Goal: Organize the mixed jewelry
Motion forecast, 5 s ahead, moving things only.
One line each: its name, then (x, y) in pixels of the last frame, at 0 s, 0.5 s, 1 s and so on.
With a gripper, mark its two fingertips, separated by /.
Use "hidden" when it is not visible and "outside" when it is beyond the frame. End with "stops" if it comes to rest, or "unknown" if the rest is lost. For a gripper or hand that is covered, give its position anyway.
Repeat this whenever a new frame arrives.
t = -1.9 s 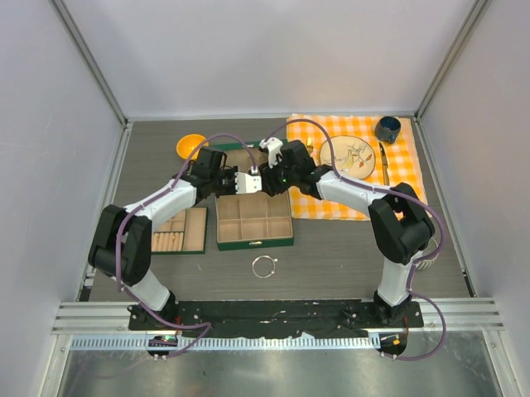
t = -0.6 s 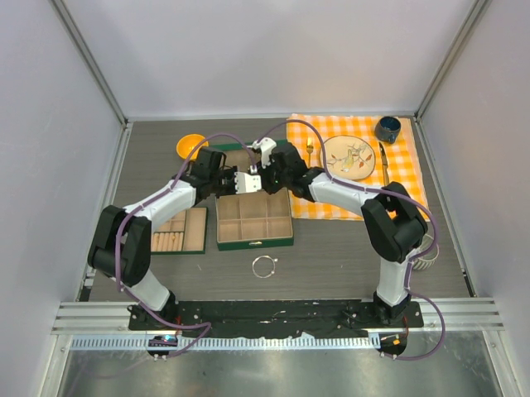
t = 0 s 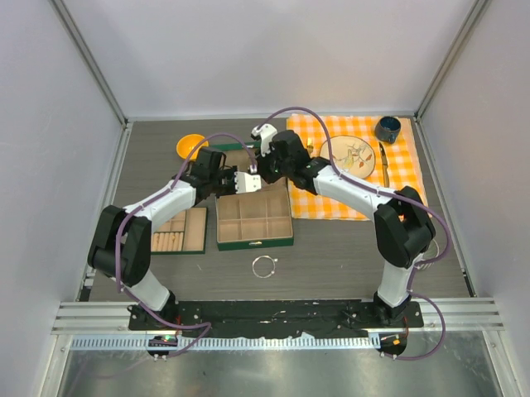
robot's left gripper: (237, 184)/(237, 184) (238, 184)/(238, 185) (239, 185)/(239, 185) (239, 185)/(239, 186) (239, 186)/(239, 186) (241, 187)/(241, 187) (241, 187)/(241, 187) (242, 185)/(242, 185) (241, 181)/(241, 181) (241, 179)/(241, 179) (241, 169)/(243, 178)
robot's right gripper: (258, 173)/(258, 172) (254, 165)/(255, 165) (253, 161)/(253, 161) (252, 157)/(252, 157) (252, 158)/(252, 158) (257, 169)/(257, 169) (261, 174)/(261, 174) (265, 173)/(266, 173) (266, 174)/(271, 170) (268, 173)/(274, 169) (270, 171)/(275, 167)

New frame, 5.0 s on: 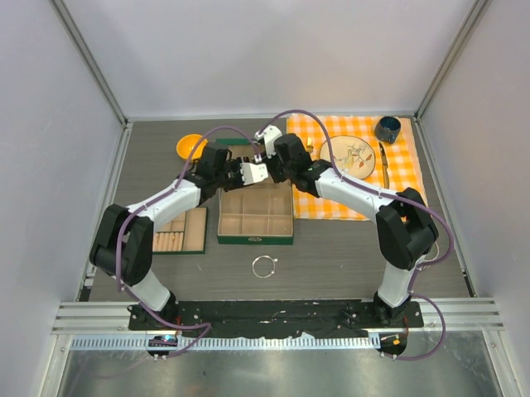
robot's left gripper: (241, 169)/(243, 178) (239, 161)/(243, 176) (234, 154)/(243, 172) (234, 149)/(247, 167) (236, 151)/(250, 167) (235, 154)/(249, 171) (223, 156)/(239, 172) (218, 164)/(234, 183) (216, 164)/(233, 182) (212, 159)/(230, 177) (209, 161)/(227, 179)
robot's right gripper: (270, 171)/(275, 167) (272, 176)/(279, 170) (275, 171)/(283, 164) (277, 169)/(284, 163) (272, 173)/(278, 167) (267, 173)/(273, 168) (262, 173)/(270, 163) (263, 186)/(269, 175) (262, 188)/(267, 176) (261, 178)/(266, 165) (260, 176)/(264, 163)

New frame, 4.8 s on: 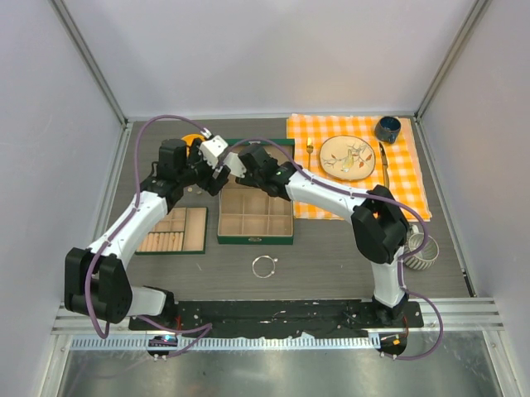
robot's left gripper: (209, 161)/(227, 178) (209, 162)/(227, 180) (209, 164)/(227, 182) (211, 168)/(228, 185) (202, 162)/(221, 178) (202, 161)/(220, 177) (201, 159)/(220, 175) (202, 159)/(221, 175) (192, 164)/(212, 179) (186, 177)/(207, 192) (184, 185)/(208, 200)
robot's right gripper: (260, 177)/(264, 163) (260, 177)/(264, 164) (261, 179)/(264, 166) (265, 180)/(268, 168) (275, 186)/(277, 173) (274, 188)/(275, 175) (270, 181)/(272, 168) (268, 179)/(271, 166) (274, 188)/(279, 174) (268, 249)/(268, 236) (262, 264)/(261, 251)

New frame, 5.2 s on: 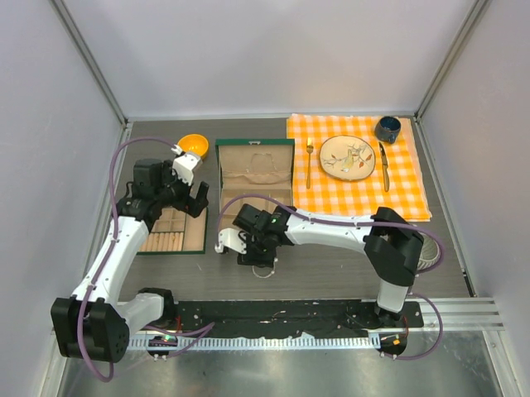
silver bangle bracelet: (264, 266) (264, 266) (264, 266) (265, 266) (268, 256) (270, 231) (271, 207) (269, 199) (261, 201) (256, 203) (255, 204)
robot's right gripper: (261, 266)/(260, 253) (264, 265)/(264, 254) (266, 262)/(265, 252) (266, 255)/(266, 255) (267, 250)/(267, 250) (266, 200)/(266, 200) (281, 192)/(281, 192) (271, 191)/(271, 191) (264, 193)/(264, 193) (260, 195)/(260, 195) (259, 196)/(259, 196)

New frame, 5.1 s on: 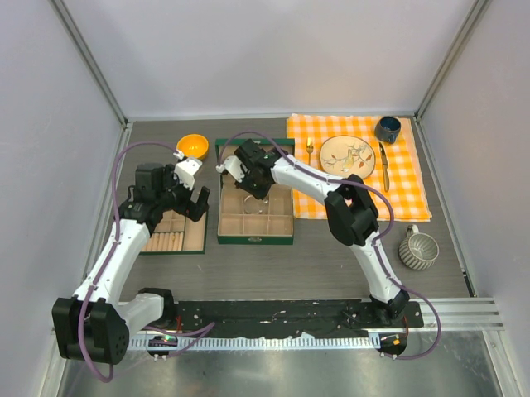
robot's left gripper: (185, 190)/(208, 206) (186, 190)/(208, 206) (183, 189)/(207, 205) (171, 190)/(196, 202) (171, 175)/(194, 185) (175, 180)/(195, 188) (181, 185)/(194, 190) (185, 184)/(195, 188) (187, 186)/(194, 189) (191, 188)/(193, 189) (188, 185)/(191, 186)
robot's right gripper: (258, 197)/(259, 196) (257, 198)/(260, 192) (261, 197)/(265, 190) (270, 199)/(274, 191) (277, 200)/(281, 192) (279, 203)/(282, 195) stops

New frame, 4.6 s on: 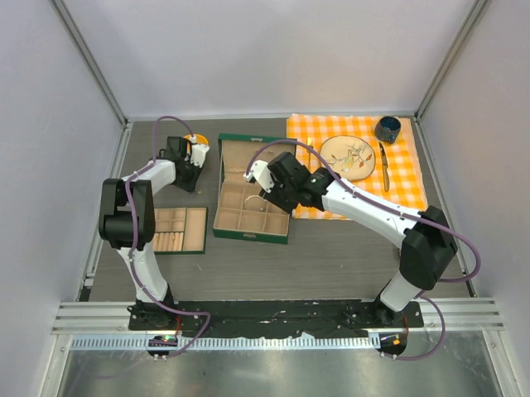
robot's left gripper: (190, 188)/(193, 189) (187, 181)/(189, 182) (176, 196)/(179, 198) (172, 206)/(175, 208) (178, 214)/(180, 215) (179, 214)/(183, 216) (176, 212)/(184, 215) (178, 190)/(188, 194) (192, 187)/(201, 191) (196, 190)/(205, 194) (195, 191)/(204, 196)

